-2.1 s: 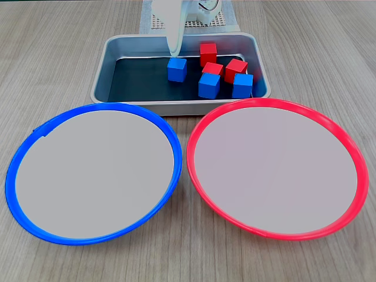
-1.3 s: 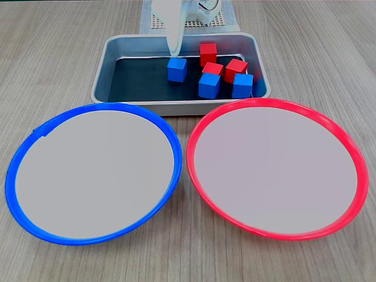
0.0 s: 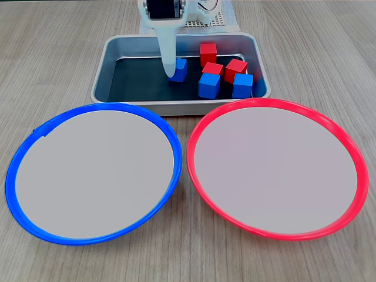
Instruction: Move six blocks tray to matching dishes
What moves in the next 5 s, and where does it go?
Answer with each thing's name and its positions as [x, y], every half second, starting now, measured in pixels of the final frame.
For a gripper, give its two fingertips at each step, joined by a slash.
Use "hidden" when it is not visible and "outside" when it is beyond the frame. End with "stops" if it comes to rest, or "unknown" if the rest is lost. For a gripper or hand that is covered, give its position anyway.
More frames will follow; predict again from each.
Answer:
blue block: [177, 69] [183, 63] [112, 116] [106, 138] [101, 161] [98, 175] [98, 175] [90, 179] stops
blue block: [209, 86] [209, 86] [209, 86] [208, 86] [208, 86] [193, 86] [130, 89] [124, 172] [120, 175] stops
white robot gripper: [172, 59]/[170, 77] [178, 56]/[176, 71] [108, 104]/[103, 118] [141, 98]/[148, 109] [173, 91]/[192, 100] [182, 87]/[205, 94] [118, 84]/[145, 100] [99, 120]/[117, 124] [199, 55]/[205, 57] [194, 55]/[194, 73] [205, 62]/[205, 79]

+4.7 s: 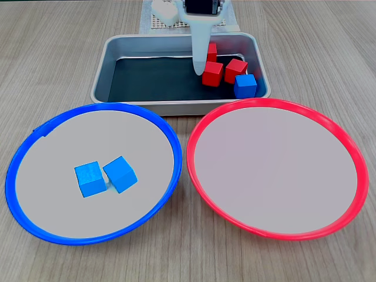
red block: [213, 74] [214, 73] [231, 116] [248, 160] [254, 177] [254, 177] [254, 178] stops
red block: [208, 55] [208, 55] [208, 55] [208, 55] [208, 55] [208, 55] [224, 81] [250, 124] [276, 167] stops
red block: [236, 71] [236, 71] [236, 71] [236, 71] [236, 71] [236, 71] [236, 71] [236, 71] [236, 71] [236, 71] [218, 61]
white robot gripper: [199, 57]/[199, 75] [209, 66]/[209, 82] [213, 60]/[217, 71] [218, 55]/[225, 61] [198, 46]/[225, 49] [190, 52]/[221, 52] [201, 59]/[223, 58] [213, 60]/[229, 59] [225, 61]/[235, 61] [218, 58]/[248, 67] [207, 51]/[230, 57]

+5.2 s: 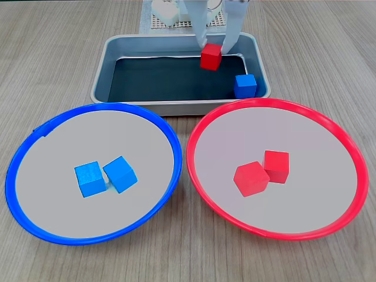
blue block: [120, 175] [120, 175] [120, 175] [120, 175] [120, 175] [120, 175] [119, 178] [117, 185] stops
blue block: [245, 86] [245, 86] [245, 86] [245, 86] [245, 86] [187, 92] [125, 114] [113, 154] [111, 162] stops
red block: [211, 57] [259, 131] [243, 147] [245, 151] [248, 154] stops
white robot gripper: [203, 48]/[223, 53] [251, 120]/[278, 129] [242, 107]/[271, 122] [241, 96]/[259, 110] [239, 85]/[248, 99] [183, 86]/[184, 100] [127, 89]/[124, 101] [125, 82]/[122, 88] [141, 74]/[140, 76] [163, 66]/[161, 65] [184, 58]/[183, 54]

